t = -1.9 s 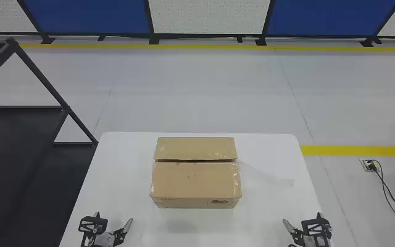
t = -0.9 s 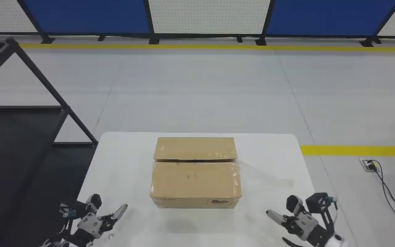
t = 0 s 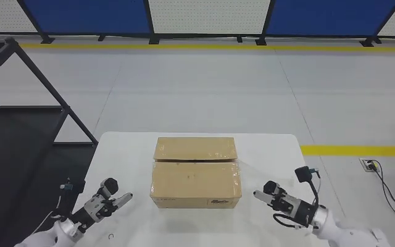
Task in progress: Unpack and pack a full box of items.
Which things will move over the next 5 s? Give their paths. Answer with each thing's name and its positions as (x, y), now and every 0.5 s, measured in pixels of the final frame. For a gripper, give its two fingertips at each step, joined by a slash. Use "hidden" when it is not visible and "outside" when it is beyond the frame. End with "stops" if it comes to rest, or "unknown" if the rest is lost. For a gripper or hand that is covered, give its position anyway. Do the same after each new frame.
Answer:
brown cardboard box: (196, 173) (196, 173) (196, 173) (196, 173) (196, 173) (192, 173) (191, 174) (189, 174) (188, 181) (187, 187) (186, 188)
robot's left gripper: (113, 181)/(132, 196) (122, 178)/(131, 191) (131, 171)/(134, 175) (132, 170)/(132, 169) (133, 170)/(129, 164) (133, 170)/(128, 164) (133, 170)/(128, 164) (136, 173)/(133, 167) (140, 178)/(138, 174) (128, 171)/(128, 161) (138, 174)/(143, 163)
robot's right gripper: (254, 194)/(266, 186) (255, 174)/(261, 177) (248, 171)/(248, 172) (243, 162)/(249, 165) (243, 162)/(243, 166) (239, 163)/(236, 167) (254, 173)/(236, 174) (255, 201)/(235, 191) (241, 229)/(230, 208) (230, 235)/(227, 213) (224, 235)/(226, 214)

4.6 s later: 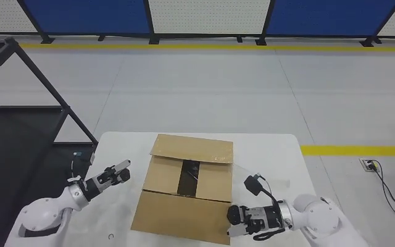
brown cardboard box: (186, 188) (186, 188) (186, 188) (191, 188) (195, 187) (198, 186) stops
robot's left gripper: (127, 171)/(129, 161) (139, 174)/(145, 163) (144, 176)/(149, 166) (149, 178)/(154, 169) (154, 180)/(159, 172) (150, 180)/(154, 171) (148, 179)/(152, 170) (144, 177)/(146, 168) (142, 176)/(144, 168) (144, 170)/(144, 164) (146, 167)/(142, 163)
robot's right gripper: (229, 235)/(227, 213) (223, 237)/(226, 216) outside/(225, 221) outside/(225, 224) (228, 242)/(229, 221) (228, 242)/(232, 222) (228, 241)/(232, 222) (243, 214)/(238, 201) (242, 175)/(239, 180) (231, 149)/(233, 171) (231, 133)/(233, 160)

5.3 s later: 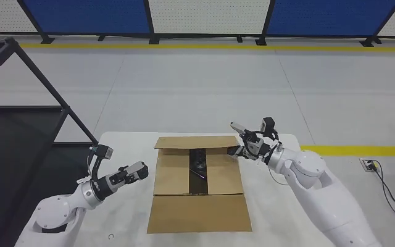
brown cardboard box: (199, 185) (199, 183) (198, 179) (198, 174) (198, 173) (198, 173) (198, 174) (198, 174) (198, 175) stops
robot's left gripper: (146, 167)/(142, 163) (146, 167)/(142, 163) (146, 168)/(142, 164) (142, 173)/(137, 170) (142, 173)/(137, 170) (142, 175)/(136, 172) (140, 175)/(134, 171) (137, 170)/(127, 164) (132, 169)/(119, 162) stops
robot's right gripper: (232, 122)/(229, 149) (227, 107)/(223, 133) (228, 103)/(220, 131) (236, 89)/(223, 117) (236, 89)/(224, 117) (237, 93)/(226, 121) (233, 93)/(222, 121) (229, 96)/(220, 124) (226, 100)/(221, 129) (229, 97)/(220, 125) (228, 103)/(220, 131)

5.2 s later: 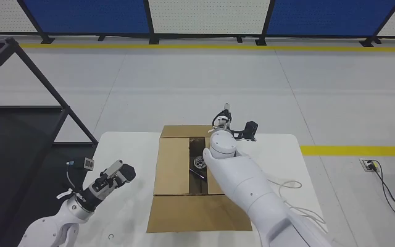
brown cardboard box: (198, 180) (198, 176) (198, 174) (198, 174) (198, 174) (198, 174) (198, 174) (198, 173) (197, 173) (196, 172) (192, 172)
robot's left gripper: (132, 169)/(119, 162) (132, 169)/(119, 162) (132, 169)/(119, 162) (132, 169)/(119, 162) (134, 170)/(125, 161) (138, 170)/(127, 158) (137, 172)/(129, 160) (137, 172)/(129, 160) (137, 172)/(129, 160) (115, 161)/(92, 152) (114, 160)/(90, 151)
robot's right gripper: (228, 103)/(220, 132) (228, 94)/(216, 121) (209, 92)/(202, 120) (210, 98)/(203, 126) (192, 119)/(194, 139) (183, 152)/(196, 160) (179, 159)/(195, 167) (173, 156)/(187, 167) (167, 146)/(173, 156) (139, 157)/(149, 163) (134, 163)/(146, 168)

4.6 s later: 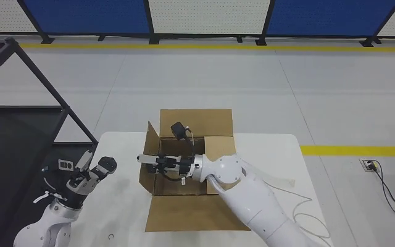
robot's left gripper: (113, 160)/(88, 152) (113, 159)/(89, 150) (110, 164)/(79, 152) (124, 169)/(107, 150) (135, 174)/(126, 154) (139, 178)/(136, 156) (144, 180)/(146, 158) (147, 182)/(150, 160) (131, 166)/(127, 145) (130, 154)/(119, 138) (172, 158)/(177, 141)
robot's right gripper: (139, 157)/(149, 163) (127, 164)/(143, 170) (118, 171)/(141, 177) (124, 167)/(144, 174) (143, 158)/(145, 160) (173, 156)/(166, 156) (181, 160)/(173, 160) (181, 162)/(173, 161) (180, 163)/(172, 162) (190, 152)/(184, 154) (230, 155)/(217, 156)

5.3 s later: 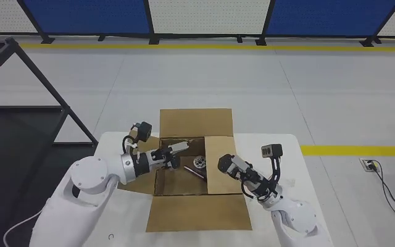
brown cardboard box: (188, 172) (188, 172) (188, 172) (188, 172) (188, 172) (189, 171) (191, 171) (195, 170) stops
robot's left gripper: (178, 160)/(188, 143) (186, 167)/(200, 152) (199, 170)/(216, 154) (210, 162)/(227, 146) (221, 152)/(238, 138) (230, 146)/(250, 132) (235, 144)/(256, 130) (220, 139)/(236, 127) (180, 143)/(190, 130) (170, 147)/(173, 133) (153, 144)/(150, 125)
robot's right gripper: (234, 157)/(220, 159) (234, 159)/(220, 161) (254, 173)/(237, 171) (240, 183)/(230, 178) (220, 208)/(219, 188) (217, 190)/(221, 175) (225, 167)/(239, 166) (239, 159)/(251, 167) (241, 153)/(252, 165) (238, 153)/(252, 165) (245, 151)/(255, 166)

